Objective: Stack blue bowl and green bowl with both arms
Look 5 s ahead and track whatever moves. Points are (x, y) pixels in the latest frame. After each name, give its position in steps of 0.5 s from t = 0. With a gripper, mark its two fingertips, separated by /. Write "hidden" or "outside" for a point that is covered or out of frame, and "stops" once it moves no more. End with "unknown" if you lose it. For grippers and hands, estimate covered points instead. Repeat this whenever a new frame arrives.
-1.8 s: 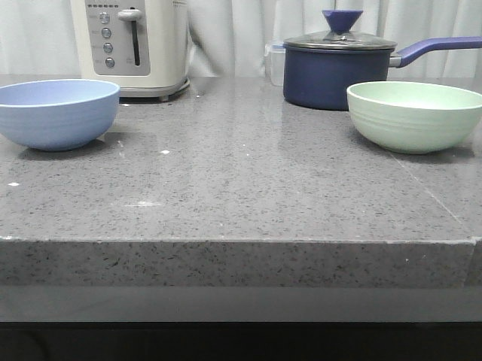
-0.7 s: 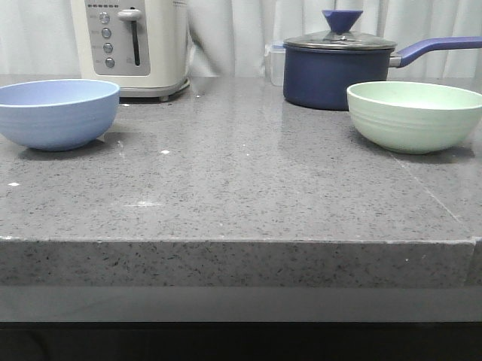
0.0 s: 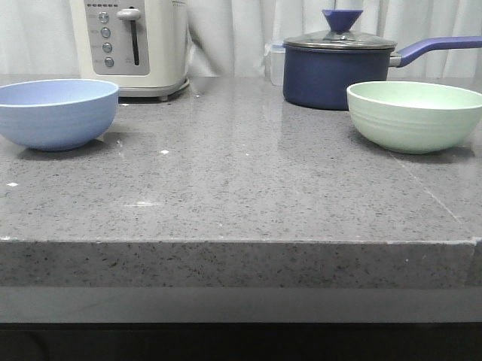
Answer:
green bowl: (416, 117) (416, 117) (416, 117) (416, 117) (416, 117) (418, 117) (421, 118) (424, 118) (354, 115) (283, 112) (255, 114)
right gripper: outside outside outside outside outside outside outside (462, 113)/(476, 116) (391, 108)/(404, 110) (320, 103)/(333, 105) (291, 94)/(306, 96)

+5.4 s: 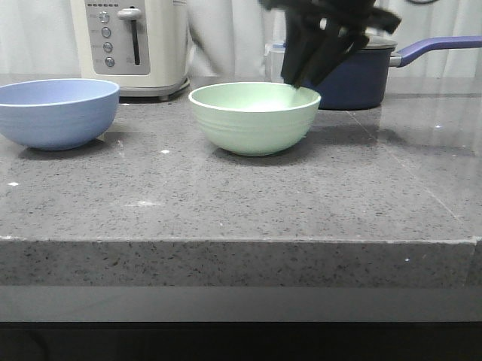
blue bowl: (54, 114) (54, 114) (54, 114) (54, 114) (54, 114) (54, 114) (54, 114) (55, 114) (73, 69) (184, 33) (239, 59)
left gripper: outside outside outside outside outside outside (19, 83)/(0, 83) (24, 108)/(4, 110) (38, 61)/(26, 64) (149, 21)/(136, 24) (204, 51)/(190, 53)
right gripper: (290, 85)/(308, 87) (348, 83)/(362, 89) (347, 116)/(361, 125) (328, 126)/(342, 135) stops

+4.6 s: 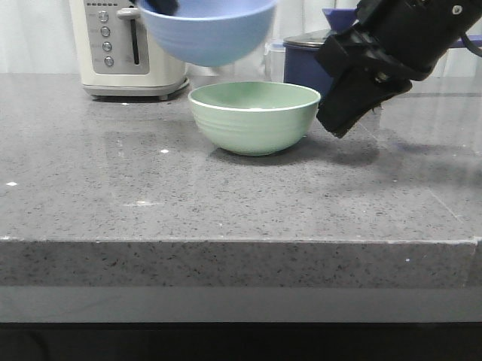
blue bowl: (207, 28) (246, 66) (255, 85) (254, 90) stops
left gripper: (172, 15)/(160, 18) (210, 59)/(197, 61) (219, 70)/(200, 68) (230, 64)/(193, 63) outside outside outside outside outside outside outside
right gripper: (326, 128)/(340, 138) (326, 128)/(340, 138) (326, 128)/(340, 138) (326, 128)/(340, 138) (326, 128)/(340, 138) (326, 128)/(340, 138) (335, 115)/(349, 125) (359, 83)/(373, 94) outside outside outside

